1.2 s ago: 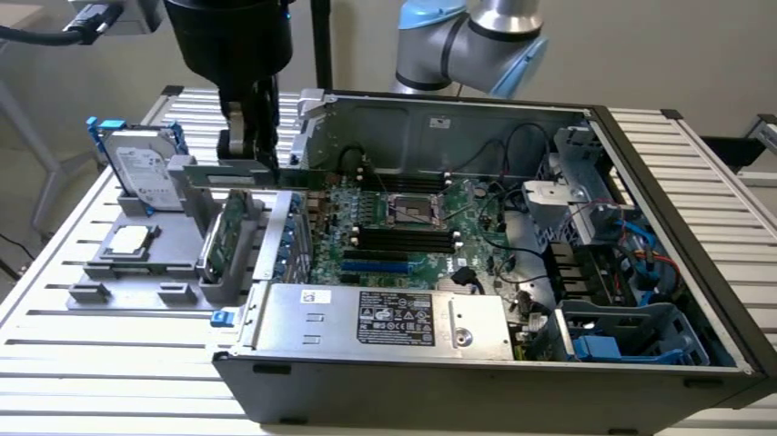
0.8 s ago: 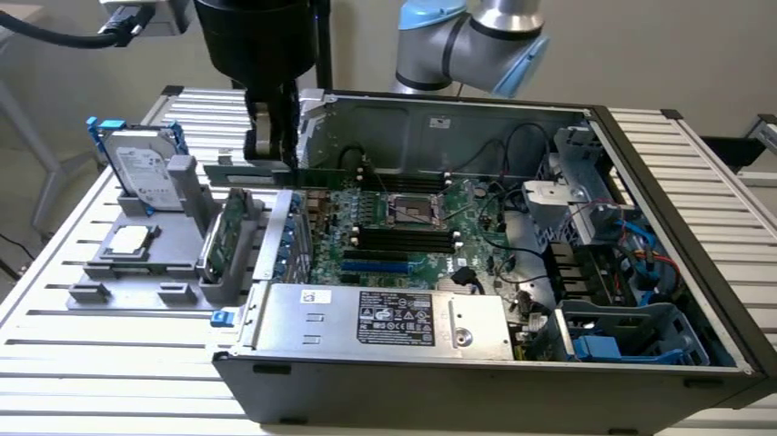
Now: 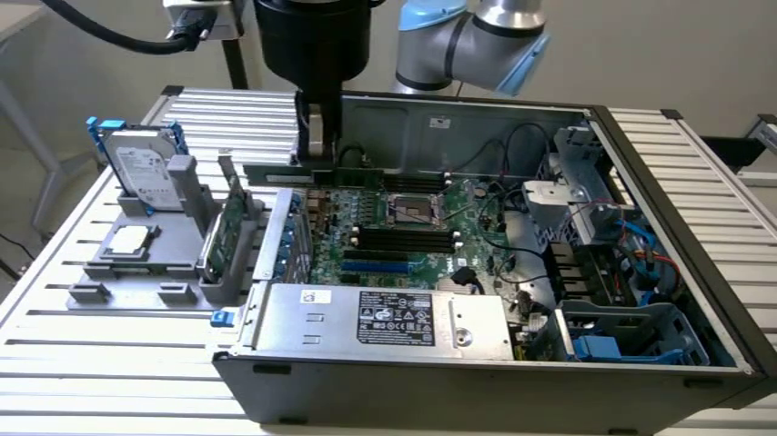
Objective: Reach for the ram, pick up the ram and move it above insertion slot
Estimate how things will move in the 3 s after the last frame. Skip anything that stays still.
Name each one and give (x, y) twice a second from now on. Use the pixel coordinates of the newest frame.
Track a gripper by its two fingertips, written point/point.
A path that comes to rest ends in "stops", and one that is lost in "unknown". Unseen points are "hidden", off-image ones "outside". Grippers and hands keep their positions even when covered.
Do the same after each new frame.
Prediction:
green RAM module: (313, 178) (339, 178) (358, 174) (372, 167) (382, 158) (392, 151) (401, 145)
gripper: (330, 178)/(330, 180) (353, 178)/(354, 181) (376, 177)/(377, 180) (390, 170)/(390, 173) (399, 161)/(399, 164) (407, 153)/(407, 155) (416, 147)/(416, 149)

